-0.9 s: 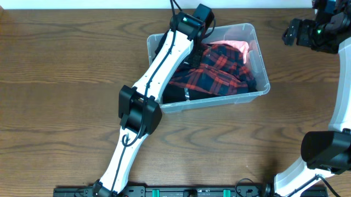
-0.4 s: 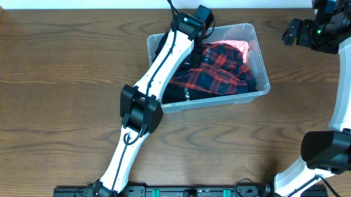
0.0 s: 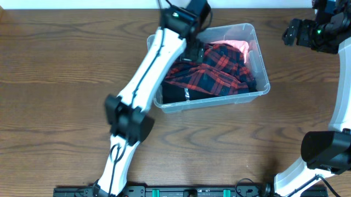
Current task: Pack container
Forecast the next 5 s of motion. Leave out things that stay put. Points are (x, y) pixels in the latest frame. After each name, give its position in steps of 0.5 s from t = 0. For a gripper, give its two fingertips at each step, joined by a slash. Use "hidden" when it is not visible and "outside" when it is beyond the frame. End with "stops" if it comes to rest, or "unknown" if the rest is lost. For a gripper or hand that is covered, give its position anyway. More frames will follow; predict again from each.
robot's left gripper: (173, 46)/(200, 51) (149, 41)/(185, 47) (82, 36)/(127, 33) (44, 12)/(89, 4) (78, 77)/(112, 77) (90, 101)/(120, 101) (91, 108)/(120, 106) stops
robot's right gripper: (284, 37)/(314, 43) (284, 37)/(314, 43) (284, 37)/(314, 43) (284, 37)/(314, 43) (284, 37)/(314, 43) (284, 37)/(314, 43) (284, 37)/(314, 43) (284, 37)/(314, 43) (284, 37)/(314, 43) (281, 36)/(311, 41) (273, 41)/(314, 34)

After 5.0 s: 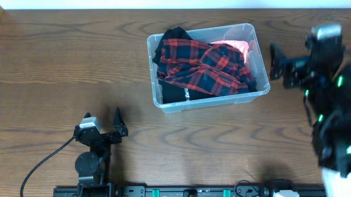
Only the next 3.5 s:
robot's right gripper: (273, 43)/(314, 36) (259, 103)/(293, 97) (253, 112)/(284, 107) (258, 111)/(288, 108) stops

